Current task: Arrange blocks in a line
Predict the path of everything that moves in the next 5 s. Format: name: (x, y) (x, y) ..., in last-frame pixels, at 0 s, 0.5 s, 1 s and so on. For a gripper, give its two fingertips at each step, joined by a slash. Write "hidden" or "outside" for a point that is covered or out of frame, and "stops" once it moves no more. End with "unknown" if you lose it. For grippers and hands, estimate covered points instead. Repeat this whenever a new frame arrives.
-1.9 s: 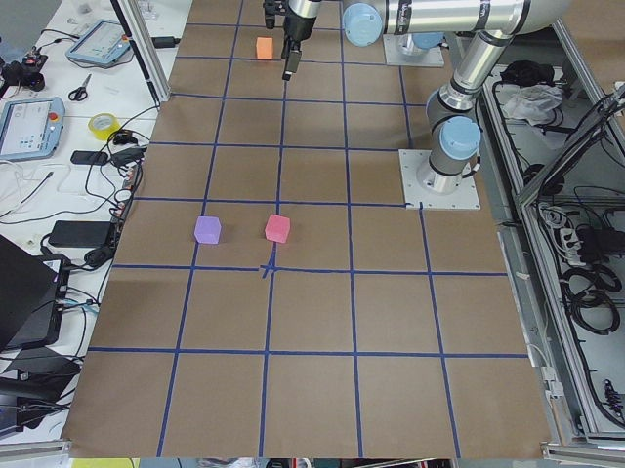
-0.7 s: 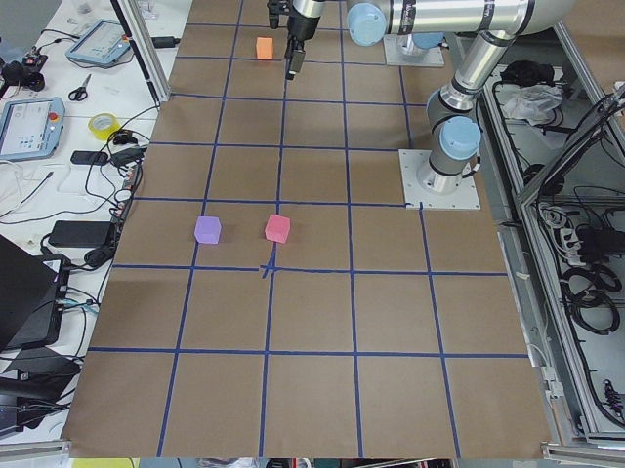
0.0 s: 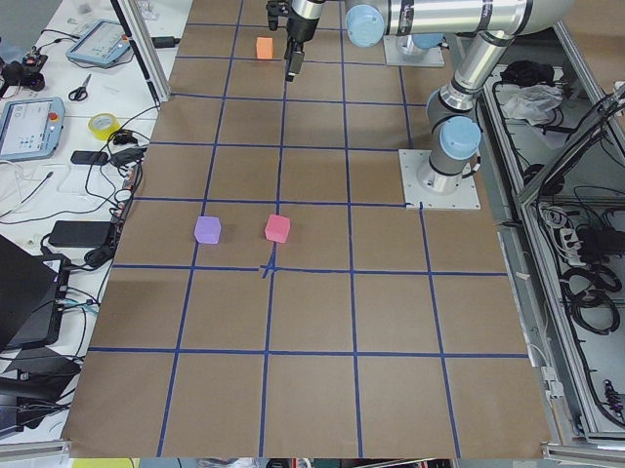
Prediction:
robot's left gripper: (288, 83)/(286, 63) (290, 85)/(288, 66) (291, 87)/(289, 68) (287, 87)/(285, 68) (285, 86)/(283, 67) (287, 89)/(285, 70) (287, 89)/(285, 70) (287, 90)/(286, 71) (287, 91)/(286, 72) (289, 93)/(287, 74) (290, 96)/(288, 77)
robot's right gripper: outside outside outside outside (275, 14)/outside (266, 31)/(267, 19) (262, 41)/(266, 30) (259, 47)/(263, 35) (259, 54)/(262, 41) stops

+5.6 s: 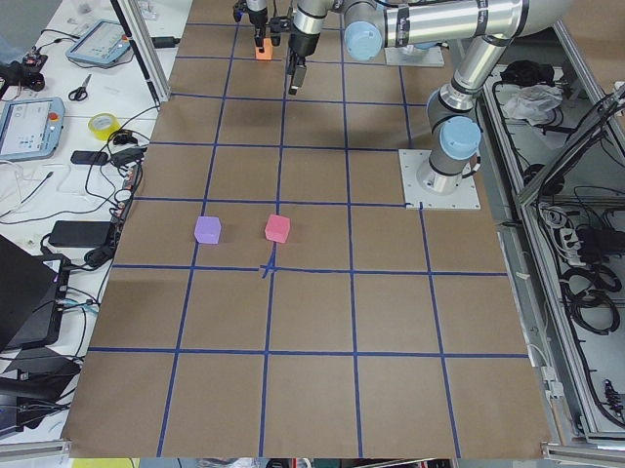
orange block: (264, 49) (260, 55) (258, 68) (256, 81) (258, 93) (258, 101) stops
robot's left gripper: (291, 96)/(289, 78) (292, 96)/(290, 78) (292, 97)/(290, 79) (292, 96)/(290, 78) (291, 98)/(289, 79) (294, 104)/(292, 85) (296, 101)/(296, 83) (293, 97)/(294, 79) (282, 87)/(285, 69) (263, 85)/(268, 67) (251, 93)/(257, 77)
robot's right gripper: (261, 55)/(263, 47) (255, 51)/(257, 43) (254, 67)/(256, 59) (255, 93)/(256, 85) (256, 103)/(257, 94) (257, 106)/(258, 98) (254, 105)/(256, 91) (257, 76)/(259, 62) (268, 25)/(269, 11) (290, 8)/outside outside

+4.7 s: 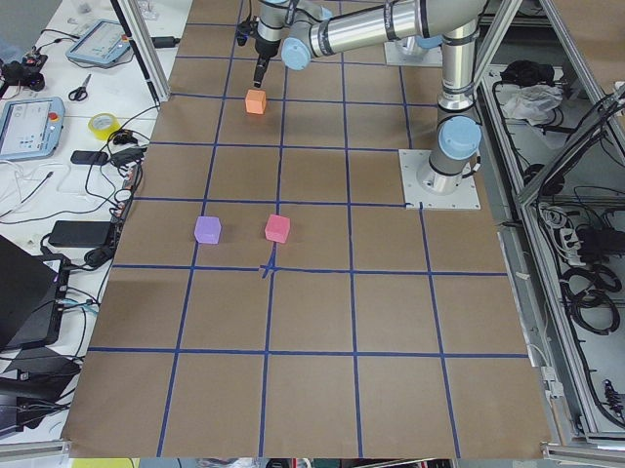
orange block: (256, 101) (256, 101) (256, 101) (250, 123) (242, 150) (235, 176) (242, 209) (246, 224) (245, 228) stops
robot's left gripper: (258, 88)/(263, 71) (250, 98)/(256, 82) (251, 110)/(256, 95) (253, 110)/(255, 100) (239, 117)/(238, 106) (230, 174)/(228, 161) (243, 226)/(243, 212) (247, 234)/(247, 220) (246, 238)/(246, 225) (245, 240)/(245, 226) (250, 229)/(251, 205)
robot's right gripper: (290, 6)/outside outside outside outside outside outside stops

